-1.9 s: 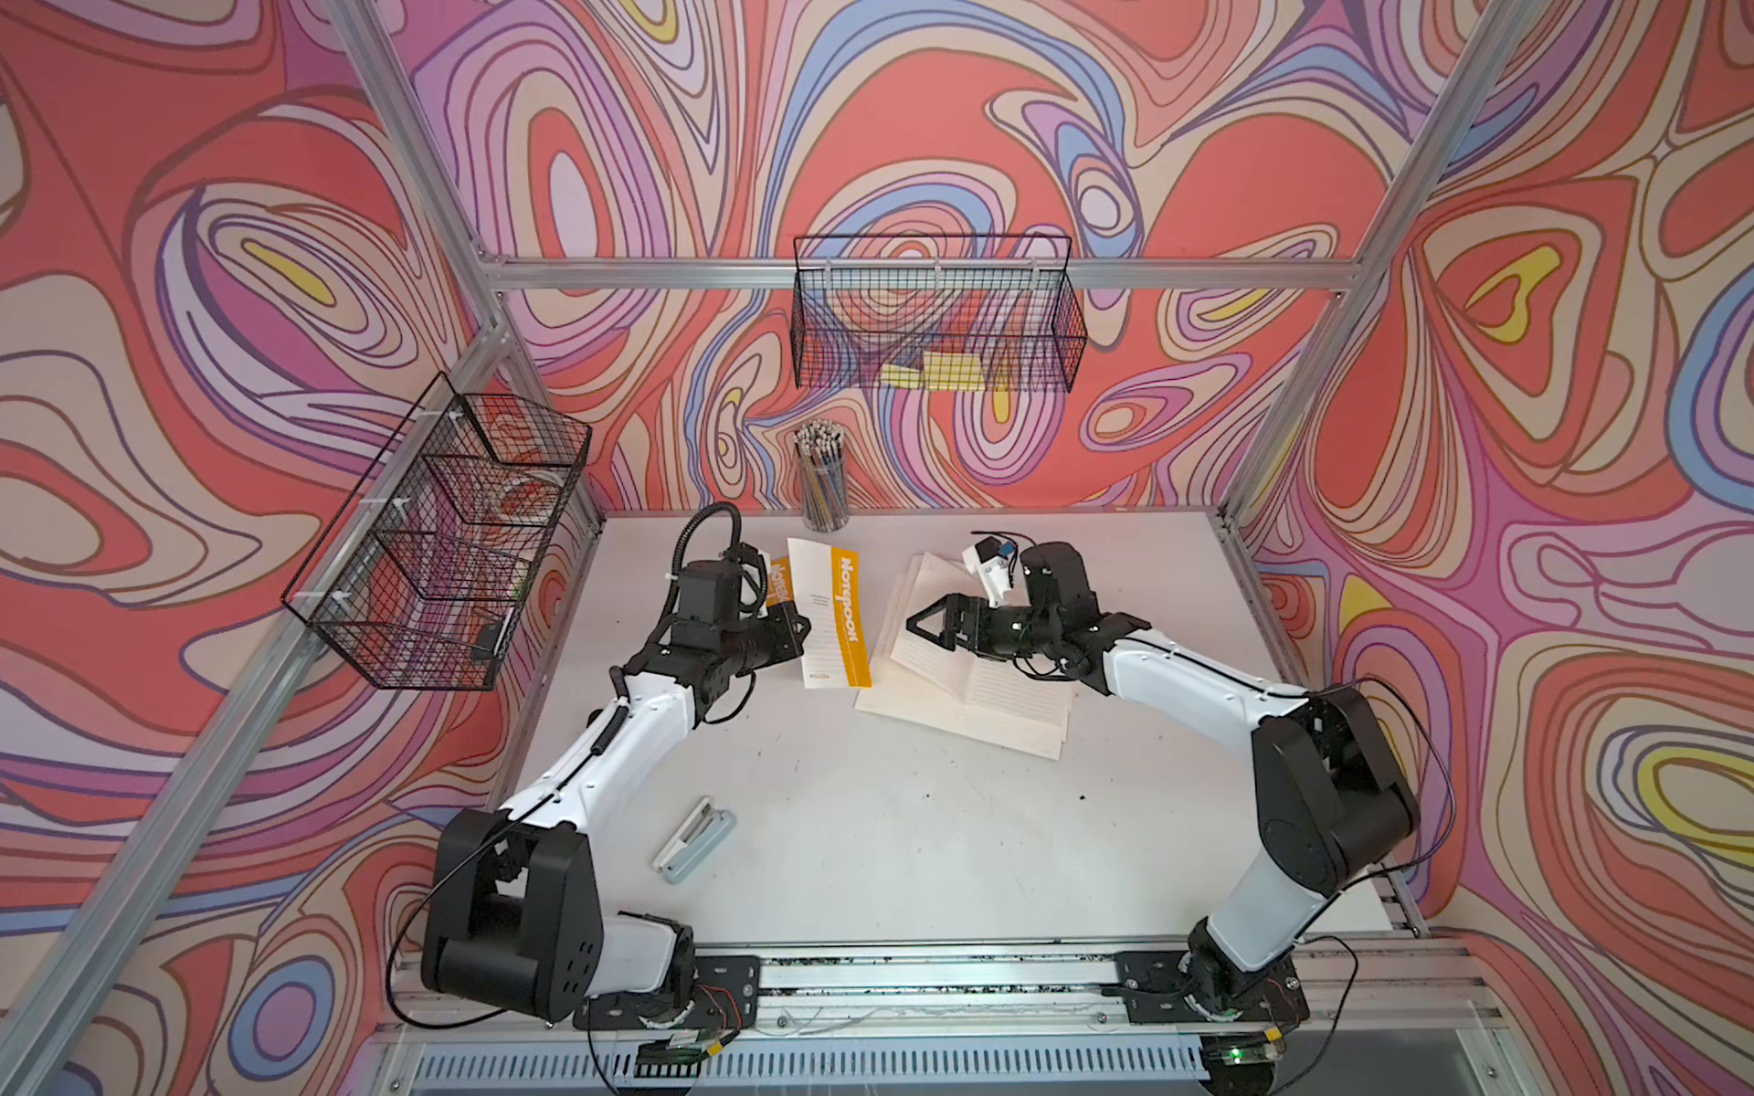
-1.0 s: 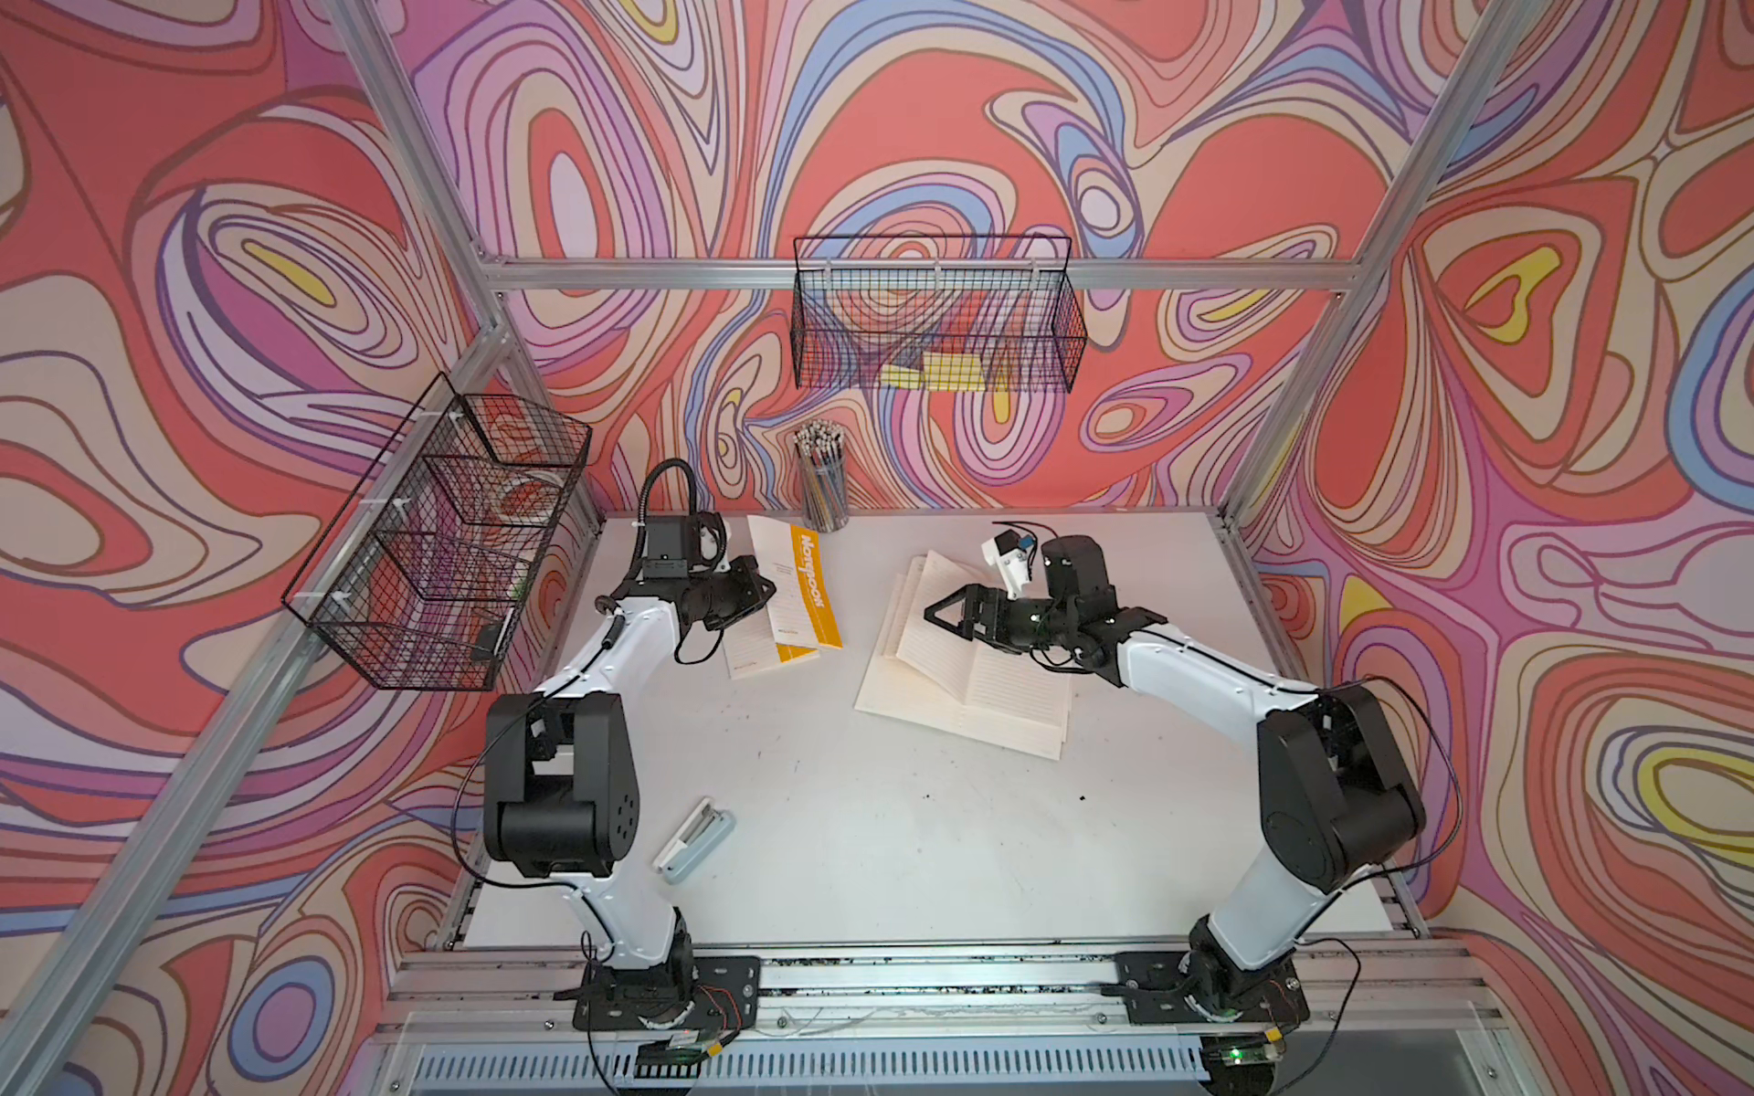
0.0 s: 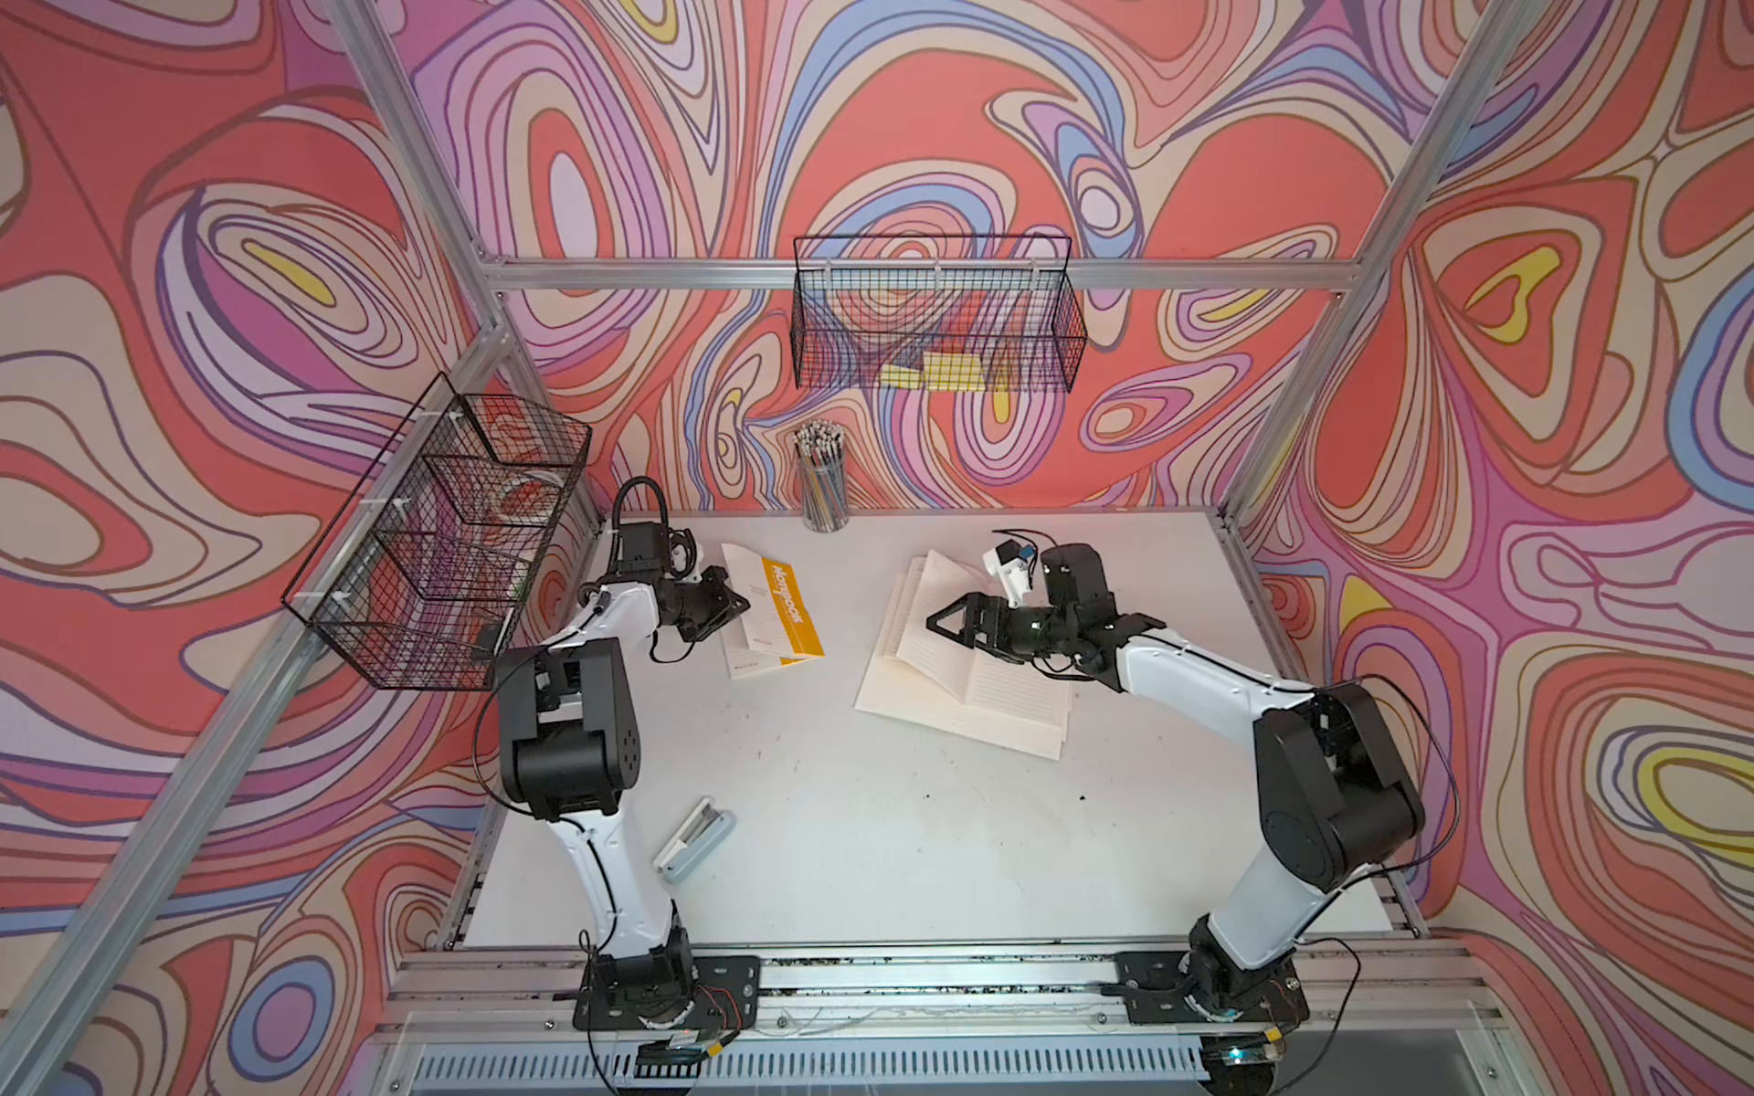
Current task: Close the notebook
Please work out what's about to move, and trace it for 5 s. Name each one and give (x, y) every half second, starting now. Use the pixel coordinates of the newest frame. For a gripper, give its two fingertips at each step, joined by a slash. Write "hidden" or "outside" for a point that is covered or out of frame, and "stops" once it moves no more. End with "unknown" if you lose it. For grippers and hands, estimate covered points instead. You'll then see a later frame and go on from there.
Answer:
robot's left gripper: (746, 605)/(748, 604) (740, 617)/(741, 616) (735, 623)/(737, 622) (734, 625)/(735, 624) (735, 625)/(737, 624) (733, 628)/(738, 624) (720, 640)/(737, 630) (712, 619)/(734, 609) (773, 629)/(798, 618) (849, 652)/(876, 644) (908, 692)/(938, 686)
robot's right gripper: (929, 622)/(965, 636) (929, 623)/(965, 637) (930, 625)/(966, 640) (930, 625)/(966, 640) (930, 625)/(966, 640) (929, 622)/(965, 637) (930, 624)/(965, 640) (930, 626)/(966, 642) (936, 631)/(973, 646) (999, 612)/(1036, 632) (1014, 630)/(1051, 652)

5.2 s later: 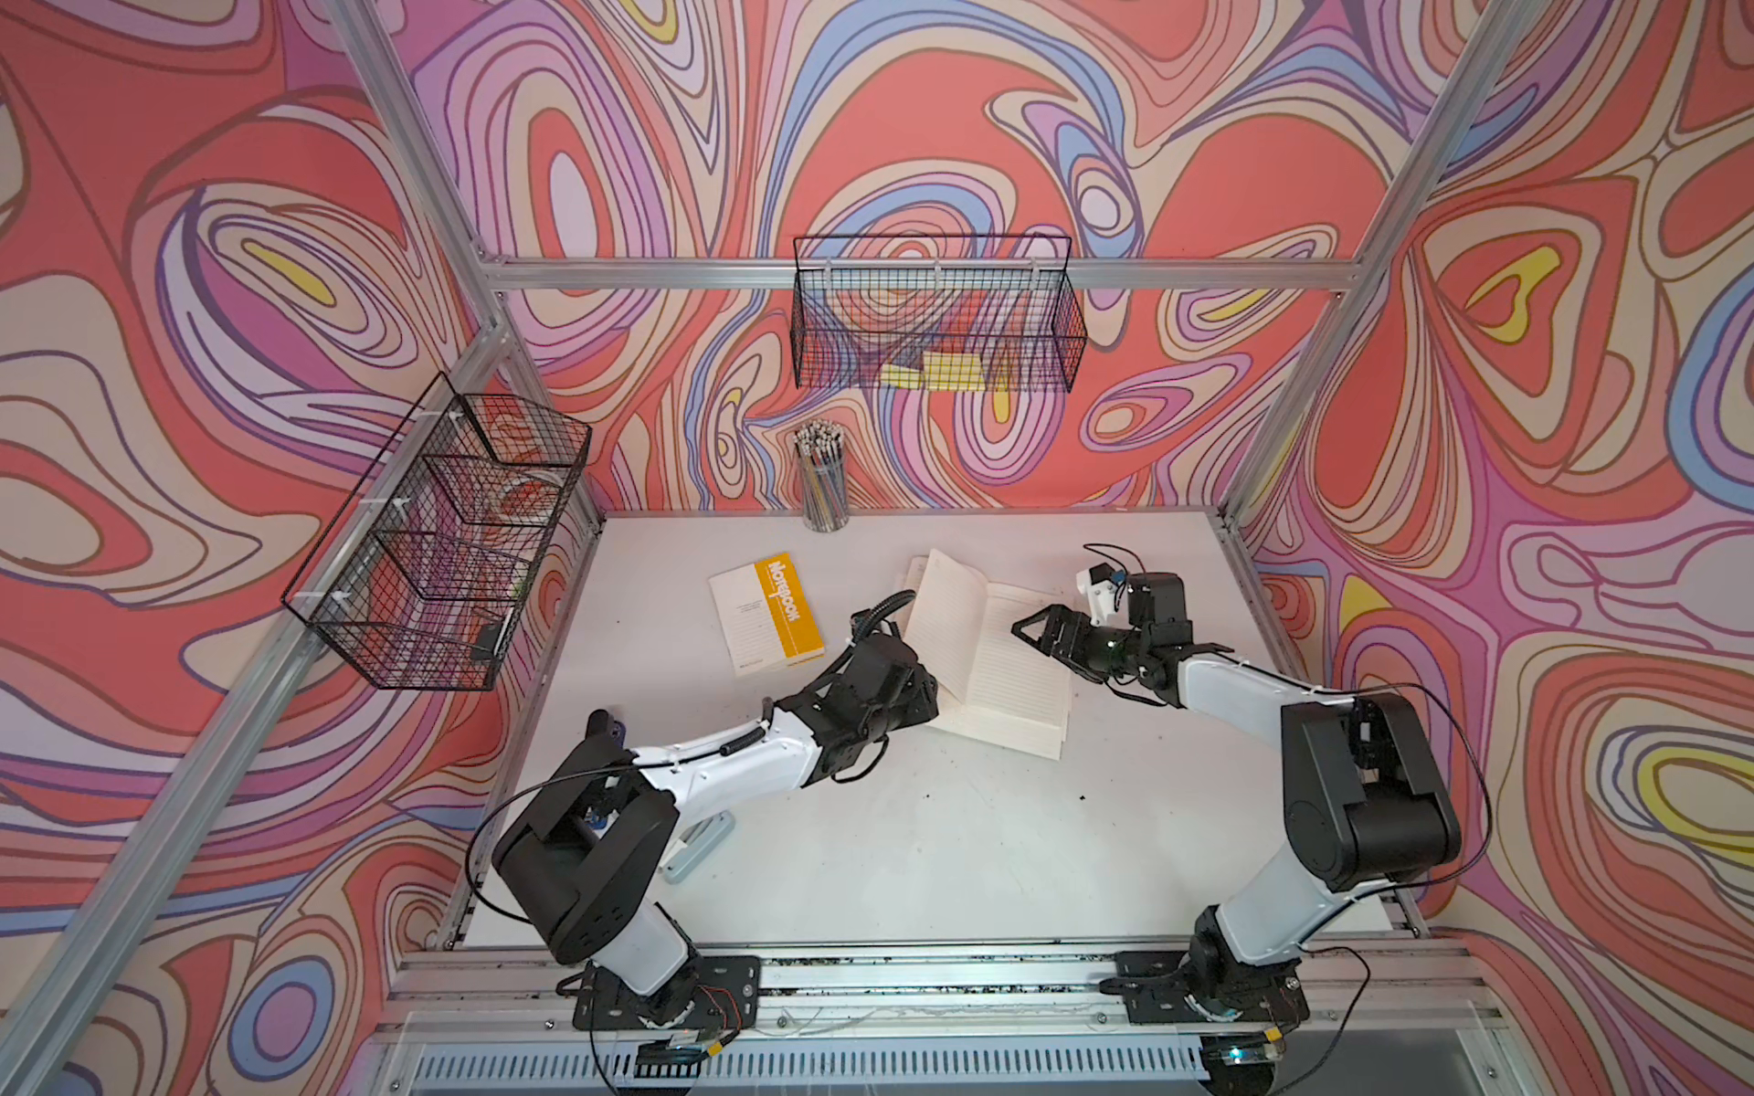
white and yellow notebook: (981, 644) (981, 644) (981, 644) (981, 644) (984, 641) (948, 647) (896, 671) (888, 682) stops
robot's left gripper: (903, 692)/(935, 683) (916, 687)/(945, 677) (923, 690)/(949, 681) (941, 675)/(950, 672) (941, 672)/(941, 671) (900, 680)/(902, 680) (857, 707)/(858, 707) (840, 722)/(841, 721) (836, 729)/(837, 729) (860, 726)/(887, 723) (885, 719)/(918, 717)
robot's right gripper: (1015, 628)/(1051, 650) (1011, 637)/(1046, 660) (1011, 641)/(1045, 666) (1011, 641)/(1045, 666) (1012, 637)/(1048, 660) (996, 618)/(1031, 638) (915, 646)/(950, 663) (890, 664)/(926, 680) stops

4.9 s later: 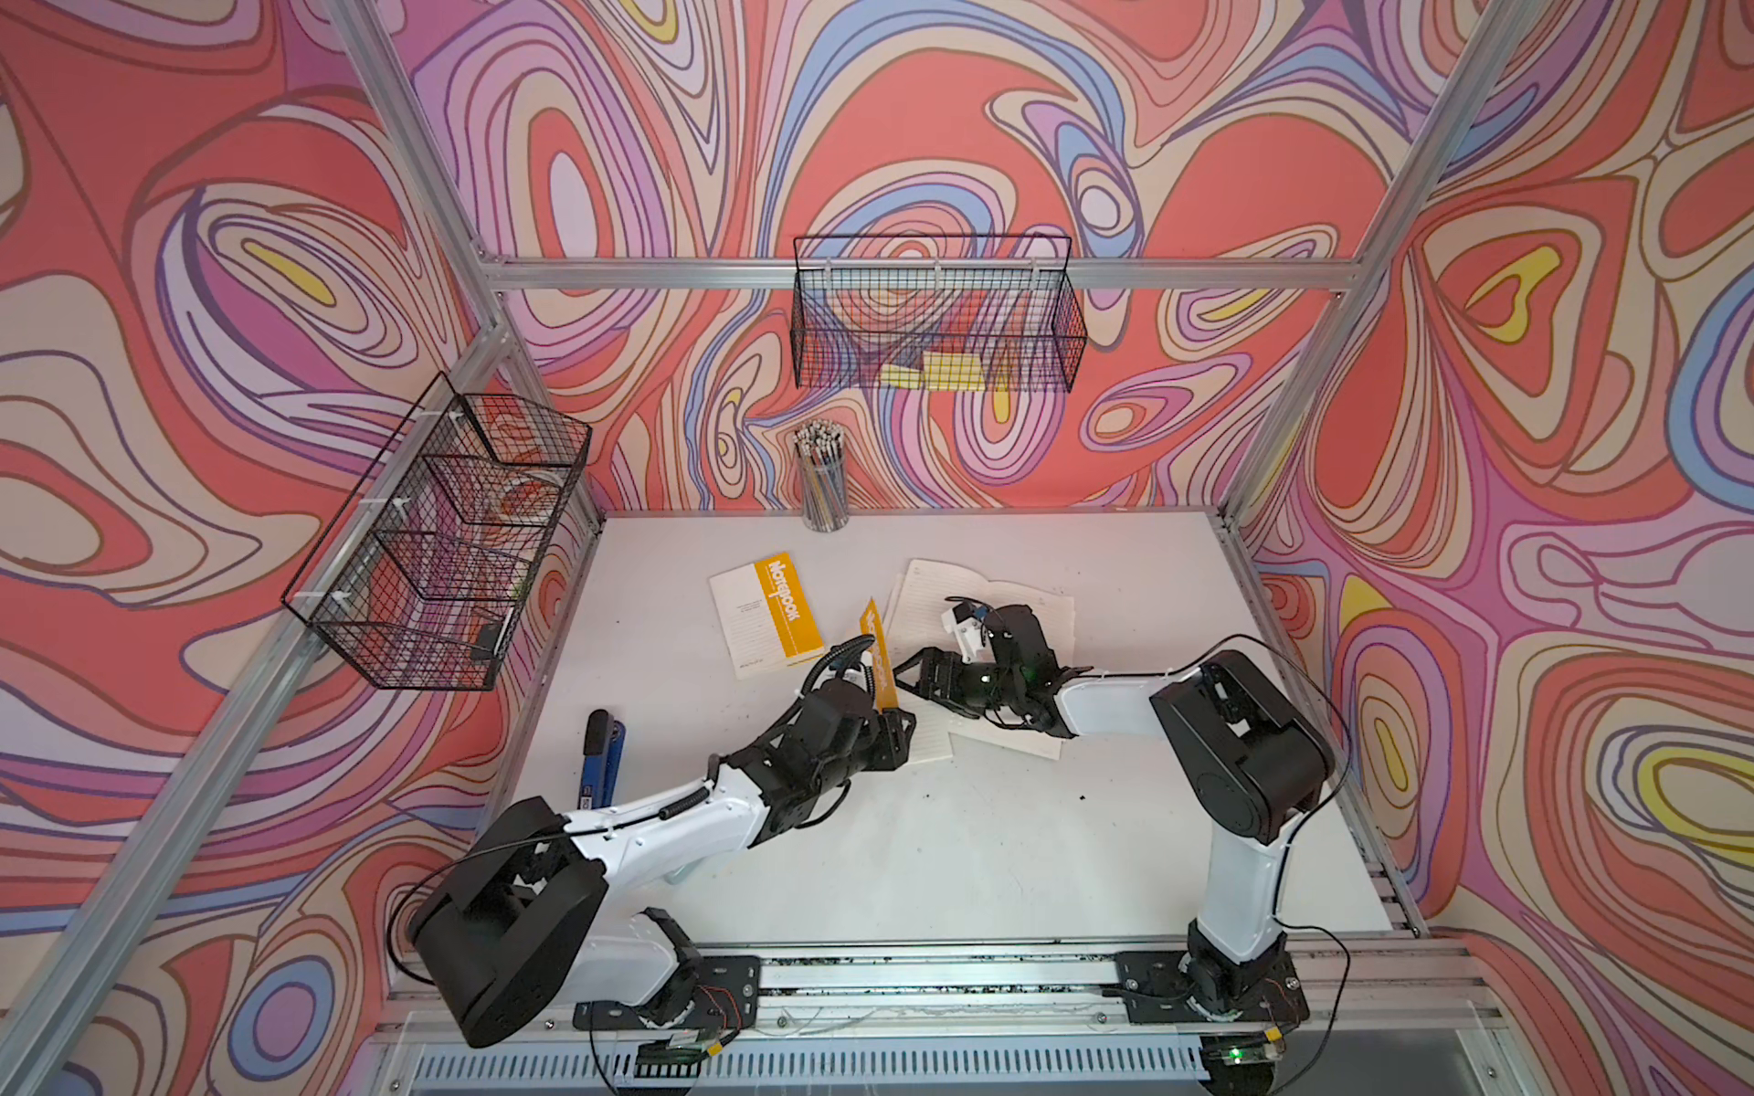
robot's left gripper: (882, 721)/(913, 720) (894, 712)/(929, 712) (900, 716)/(933, 717) (901, 731)/(933, 731) (902, 730)/(934, 730) (898, 729)/(930, 731) (846, 725)/(875, 721) (835, 717)/(859, 710) (838, 710)/(855, 701) (853, 712)/(866, 703) (860, 715)/(860, 715)
robot's right gripper: (889, 677)/(925, 693) (891, 674)/(927, 691) (891, 624)/(929, 636) (886, 625)/(922, 639) (881, 646)/(915, 664) (883, 666)/(919, 684) stops

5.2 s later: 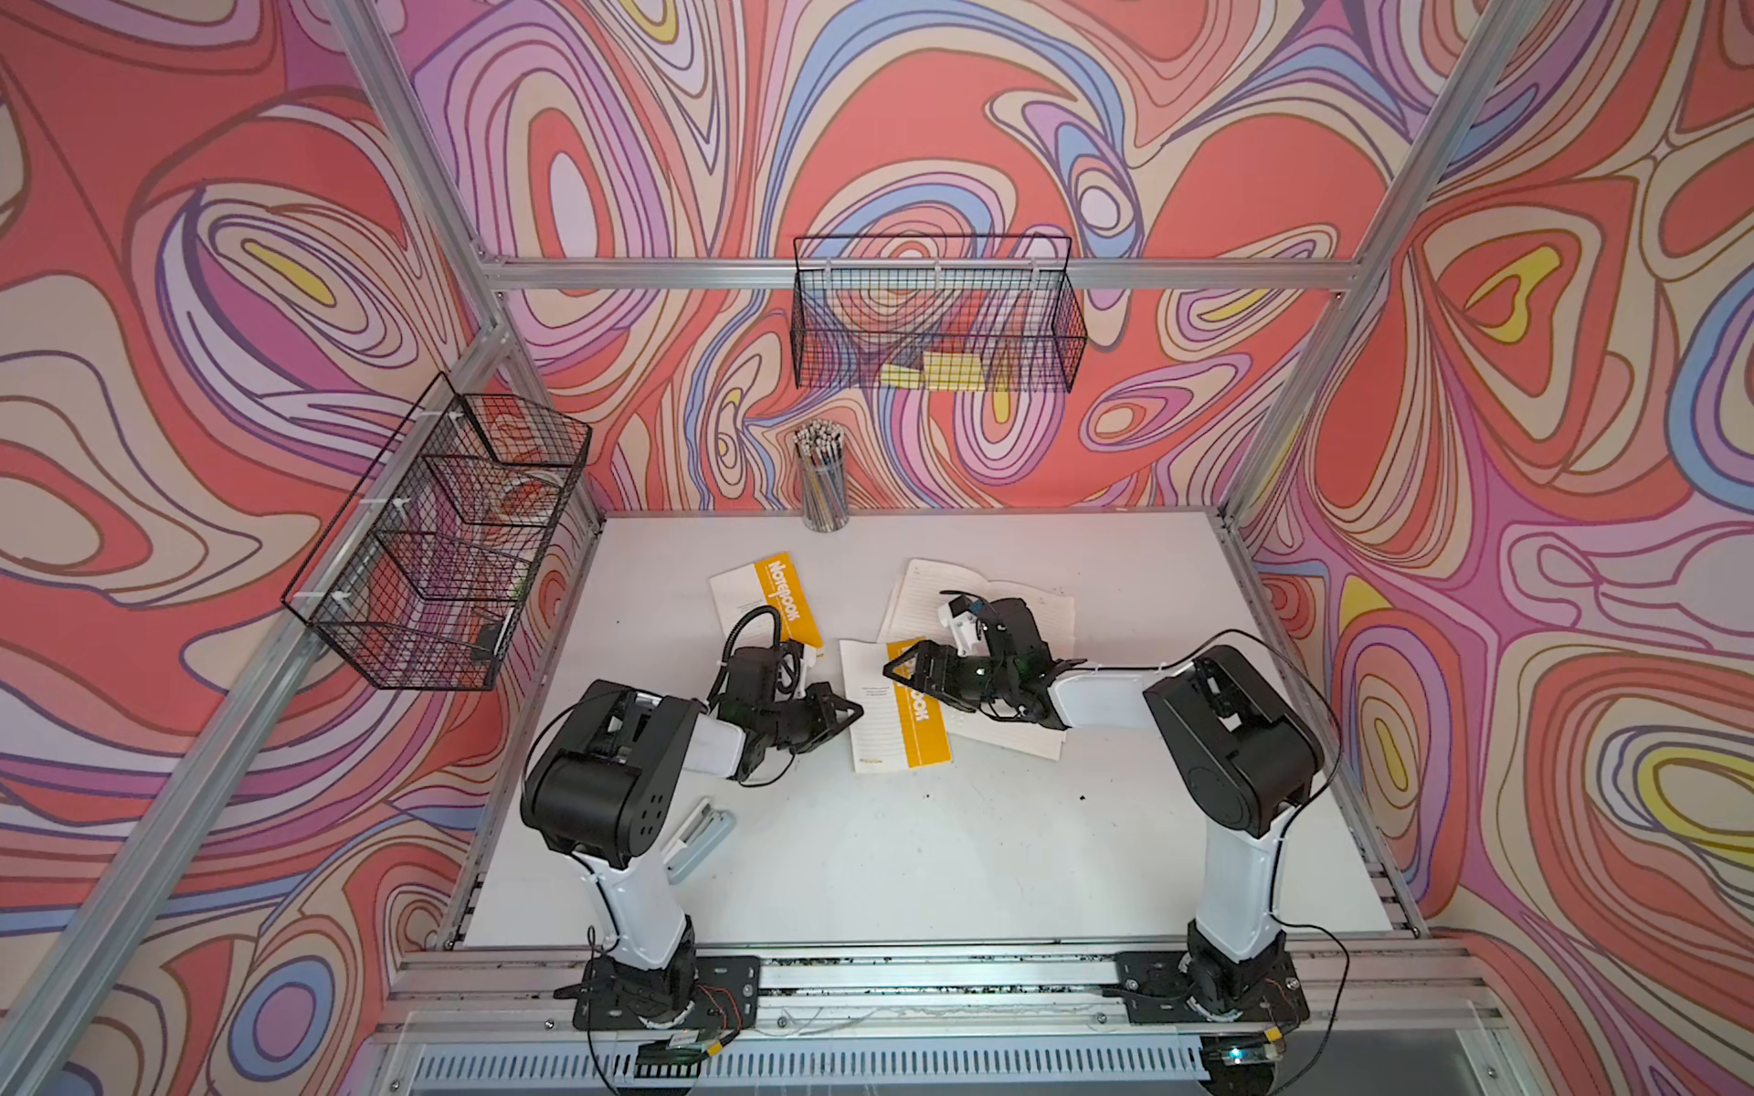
white and yellow notebook: (893, 704) (893, 688) (870, 640) (820, 606) (786, 584) (774, 588) (770, 593) (770, 605) stops
robot's left gripper: (860, 713)/(861, 712) (860, 695)/(862, 694) (847, 647)/(849, 647) (788, 600)/(789, 599) (760, 586)/(761, 585) (751, 585)/(752, 584) (748, 591)/(749, 590) (743, 605)/(744, 604) (738, 616)/(740, 615) stops
robot's right gripper: (885, 670)/(921, 687) (889, 658)/(927, 673) (890, 659)/(930, 668) (912, 643)/(950, 654) (927, 649)/(965, 661) stops

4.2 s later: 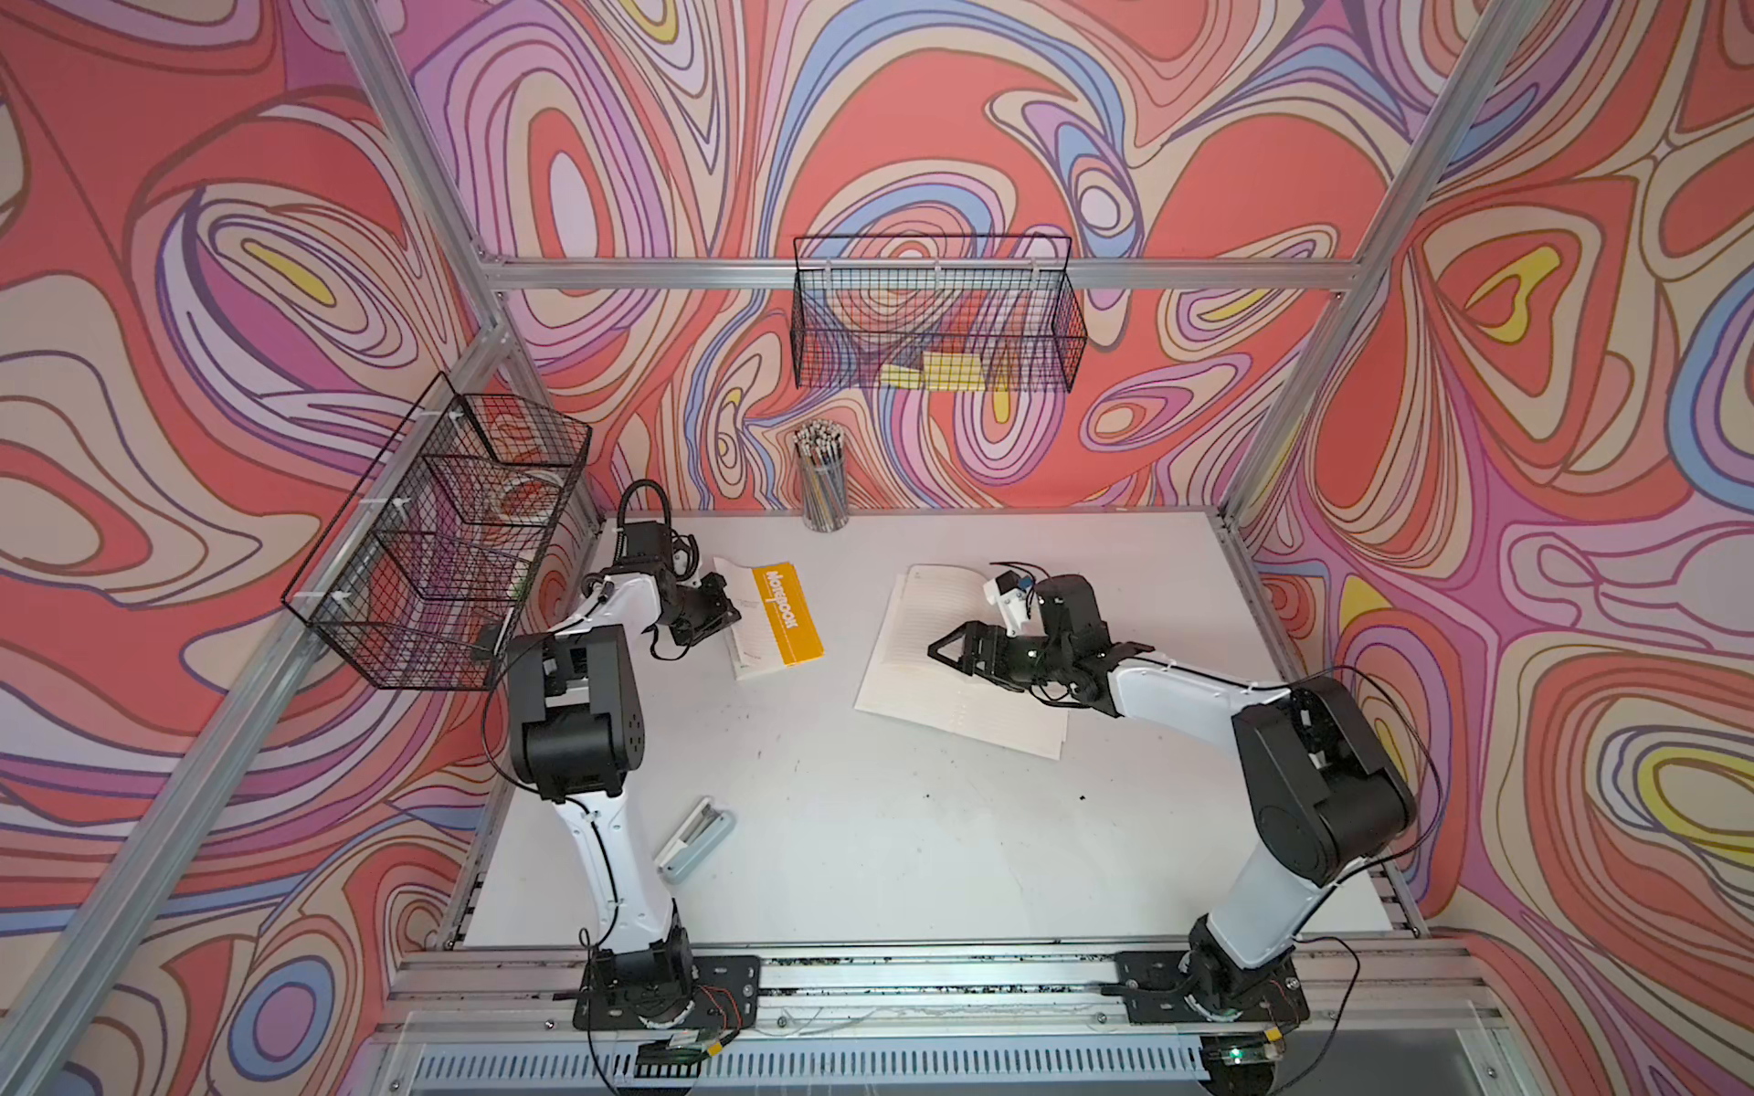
robot's left gripper: (738, 617)/(739, 616) (738, 621)/(739, 620) (738, 624)/(739, 623) (731, 627)/(741, 621) (723, 630)/(740, 620) (724, 625)/(743, 615) (698, 636)/(720, 625) (788, 623)/(810, 614) (870, 679)/(888, 669) (920, 682)/(934, 670) (923, 688)/(937, 675)
robot's right gripper: (930, 650)/(967, 664) (931, 650)/(967, 665) (931, 652)/(968, 667) (931, 651)/(967, 666) (932, 654)/(968, 669) (931, 654)/(967, 669) (931, 654)/(967, 670) (929, 648)/(964, 664) (985, 612)/(1019, 631) (1027, 628)/(1060, 652) (1025, 637)/(1059, 663)

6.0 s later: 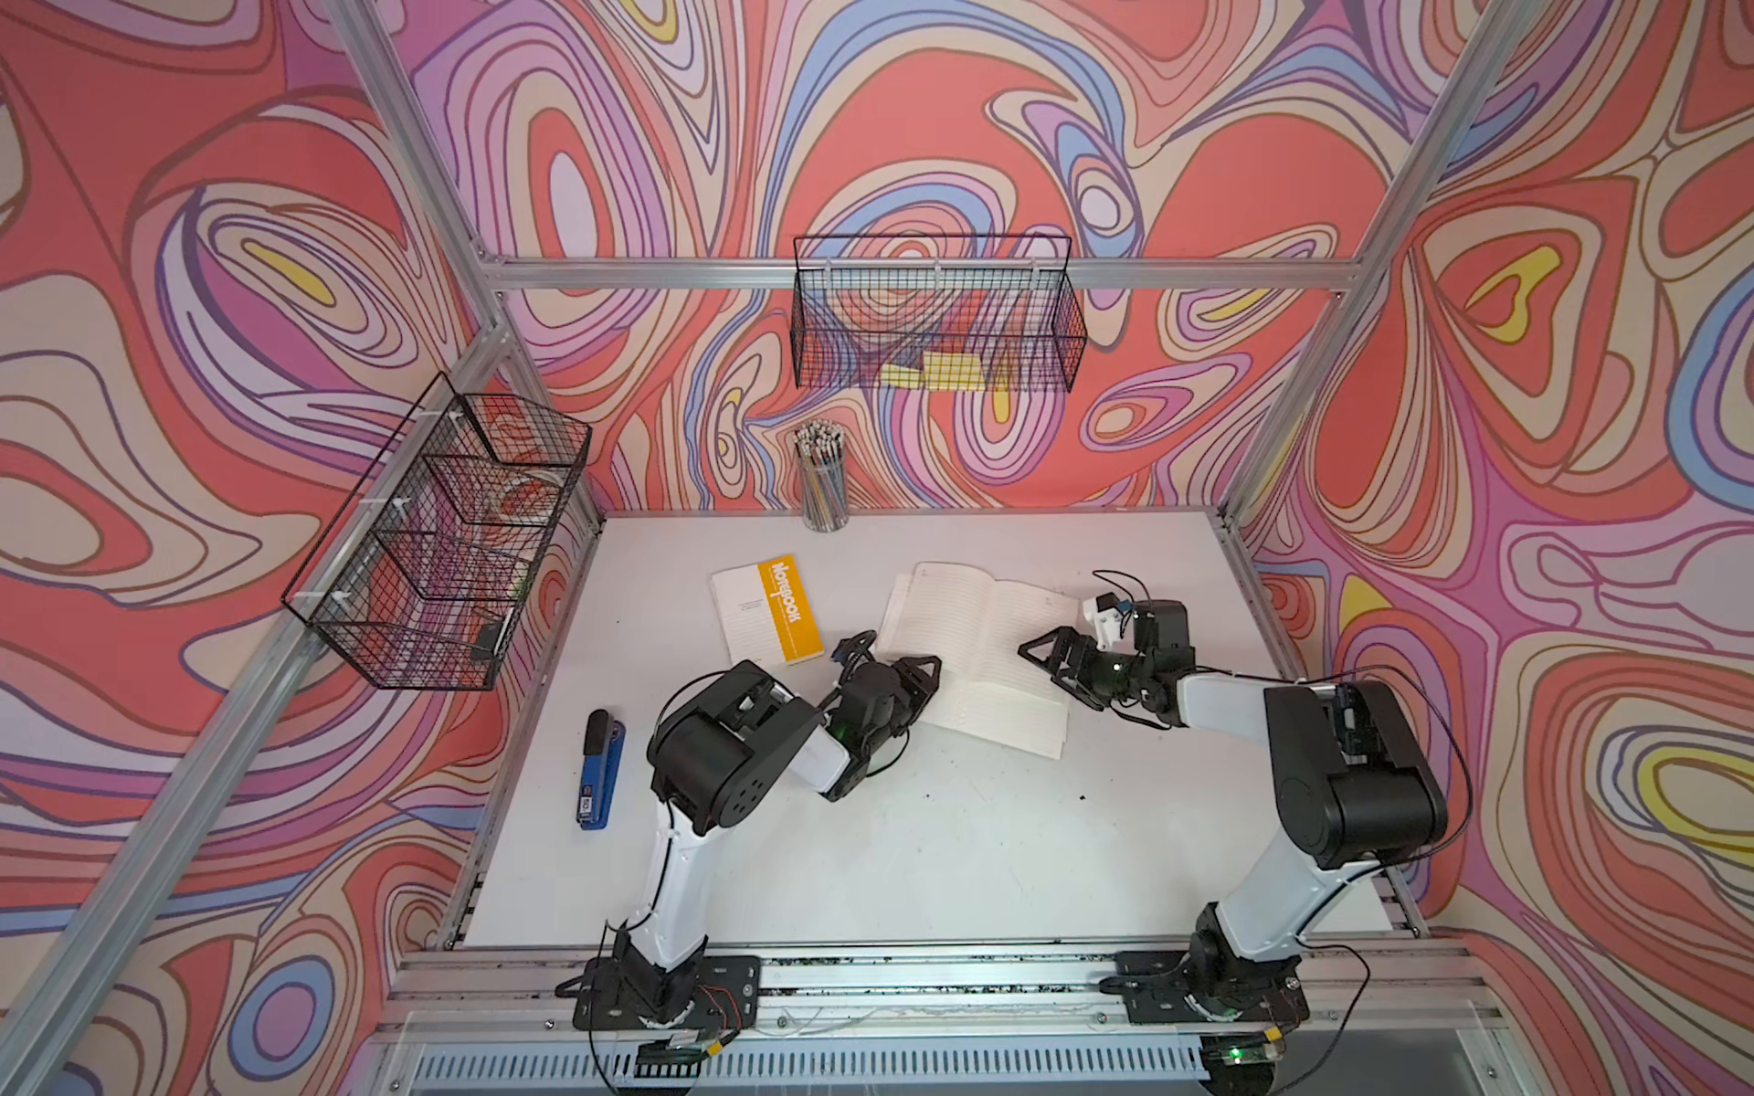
notebook with cream pages: (976, 641) (977, 638) (978, 636) (978, 633) (963, 641) (948, 649) (899, 660) (883, 674) (874, 683) stops
robot's left gripper: (930, 677)/(940, 662) (930, 670)/(938, 655) (934, 664)/(940, 654) (936, 657)/(937, 656) (936, 658)/(936, 657) (897, 671)/(898, 670) (859, 682)/(859, 682) (837, 699)/(838, 699) (831, 717)/(831, 716) (847, 715)/(847, 715) (865, 721)/(870, 720)
robot's right gripper: (1021, 649)/(1052, 677) (1020, 651)/(1050, 678) (1019, 652)/(1049, 680) (1019, 653)/(1049, 680) (1020, 654)/(1050, 682) (1014, 623)/(1045, 645) (958, 646)/(990, 664) (921, 664)/(953, 681) (904, 673)/(937, 691) stops

